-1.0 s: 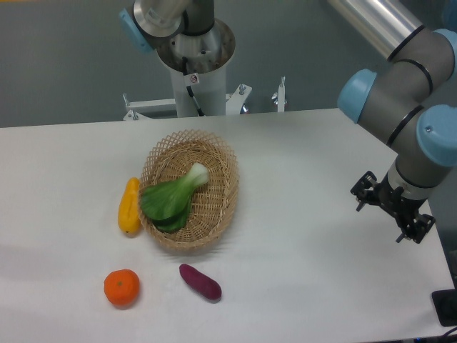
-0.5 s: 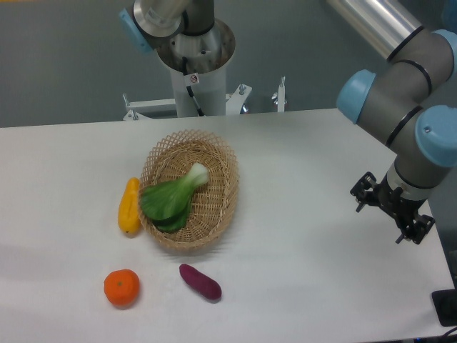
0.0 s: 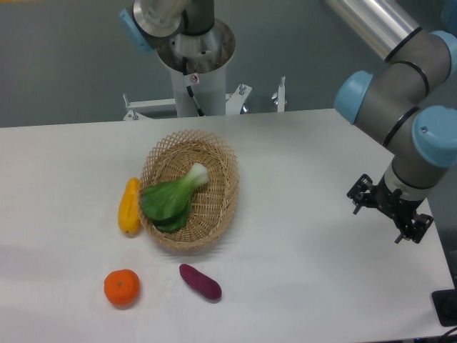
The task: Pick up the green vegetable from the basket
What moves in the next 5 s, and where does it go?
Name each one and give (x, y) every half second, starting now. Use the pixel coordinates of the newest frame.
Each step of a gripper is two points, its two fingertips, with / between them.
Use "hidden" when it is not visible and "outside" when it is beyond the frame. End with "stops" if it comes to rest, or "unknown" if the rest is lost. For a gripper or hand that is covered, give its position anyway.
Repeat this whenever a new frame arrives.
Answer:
green bok choy: (172, 198) (172, 198) (172, 198) (172, 198) (172, 198) (172, 198) (172, 198) (172, 198) (174, 201) (177, 206) (193, 216)
gripper: (396, 238)/(358, 212) (372, 231)/(336, 205) (303, 214)/(274, 185) (264, 209)/(239, 179) (227, 197)/(206, 166) (206, 190)/(181, 163) (206, 191)/(182, 164) (208, 186)/(185, 160) (196, 177)/(196, 176) (199, 179)/(199, 179) (216, 183)/(216, 183)

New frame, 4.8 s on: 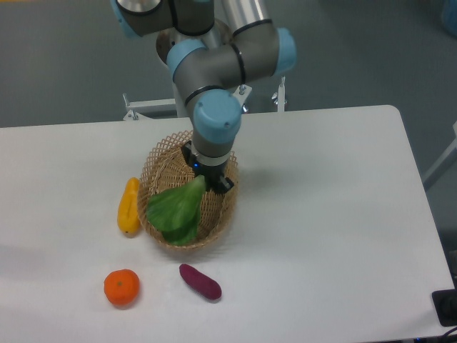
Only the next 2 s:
green bok choy: (179, 209) (211, 225) (261, 239) (315, 253) (351, 262)
gripper: (202, 183)/(202, 183) (235, 191)/(235, 191) (281, 215)/(281, 215) (346, 228)/(346, 228) (371, 228)/(371, 228)

